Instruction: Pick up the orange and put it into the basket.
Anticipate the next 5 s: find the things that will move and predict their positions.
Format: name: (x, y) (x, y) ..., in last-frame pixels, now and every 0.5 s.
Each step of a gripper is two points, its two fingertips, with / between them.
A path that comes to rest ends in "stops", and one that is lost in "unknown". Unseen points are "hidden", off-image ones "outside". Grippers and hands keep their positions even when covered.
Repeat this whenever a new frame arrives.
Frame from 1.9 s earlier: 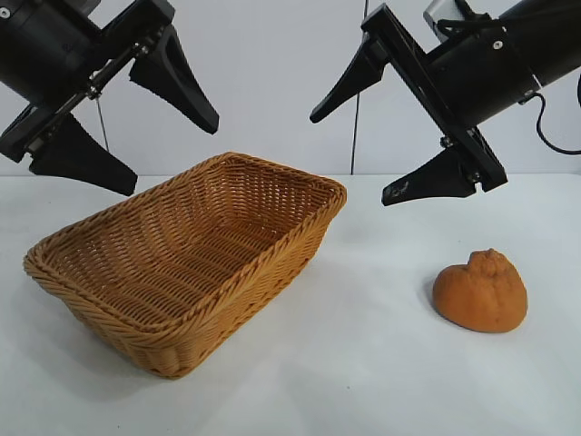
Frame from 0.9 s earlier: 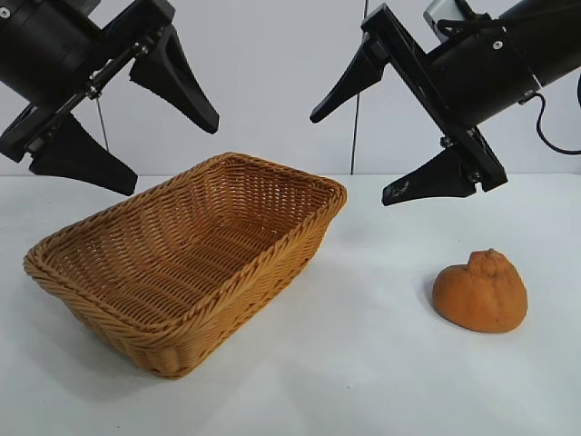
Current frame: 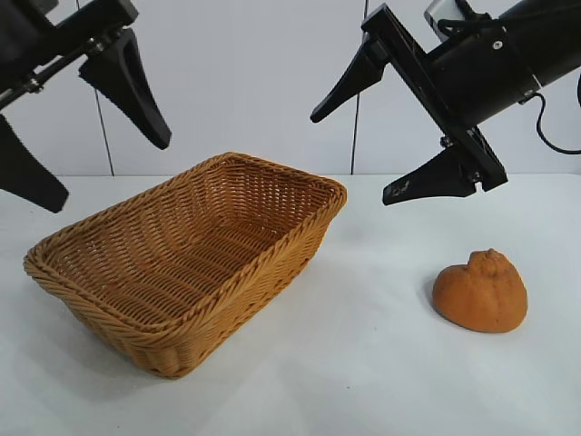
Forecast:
brown wicker basket: (185, 262) (185, 262) (185, 262) (185, 262) (185, 262) (185, 262) (189, 261) (200, 259) (215, 223) (229, 226) (235, 243)
left gripper: (165, 147)/(60, 210) (115, 162)/(2, 213) (123, 193)/(8, 261) (145, 264)/(45, 329) (143, 292)/(51, 362) (153, 291)/(71, 363) (132, 302)/(66, 364) (106, 297)/(86, 335) (106, 258)/(82, 266) (109, 244)/(75, 234) (119, 249)/(82, 231)

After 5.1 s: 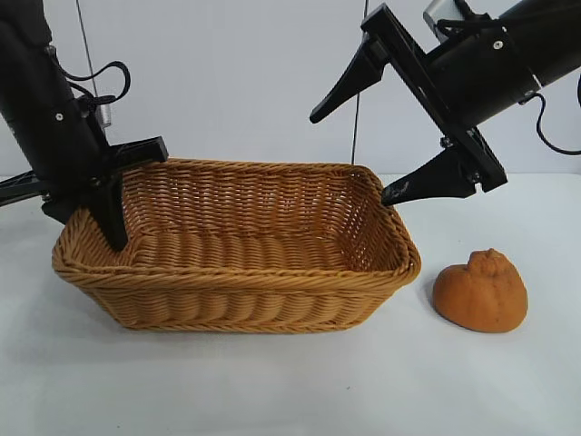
brown wicker basket: (236, 246) (237, 266) stops
left gripper: (121, 250)/(83, 232) (124, 271)/(88, 251) (161, 260)/(65, 275) (116, 196)/(48, 217) (30, 146)/(0, 163) outside outside outside outside outside outside
right gripper: (311, 121)/(382, 201) (311, 121)/(383, 201) (311, 121)/(383, 201) (311, 121)/(383, 201) (311, 121)/(383, 201) (311, 121)/(383, 201) (312, 122)/(384, 202) (311, 123)/(383, 203) (316, 128)/(391, 206) (350, 130)/(440, 186) (456, 179)/(562, 207)

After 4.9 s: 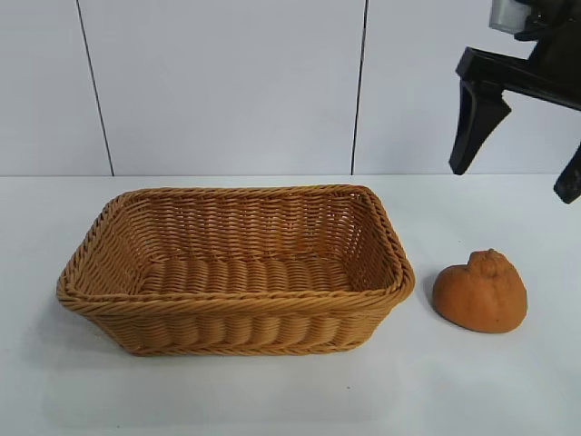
knobbly orange: (479, 292) (479, 292) (478, 293) (486, 264) (477, 160) (355, 110) (253, 182) (231, 261) (238, 269) (242, 273) (242, 273)
right gripper: (456, 173)/(563, 201) (459, 215)/(559, 243) (440, 285)/(536, 313) (477, 265)/(516, 258) (470, 163)/(507, 152) (349, 115)/(387, 104) (248, 189)/(283, 177) (225, 262)/(263, 251) (213, 230)/(291, 228) (251, 173)/(349, 167) (367, 136)/(458, 132)

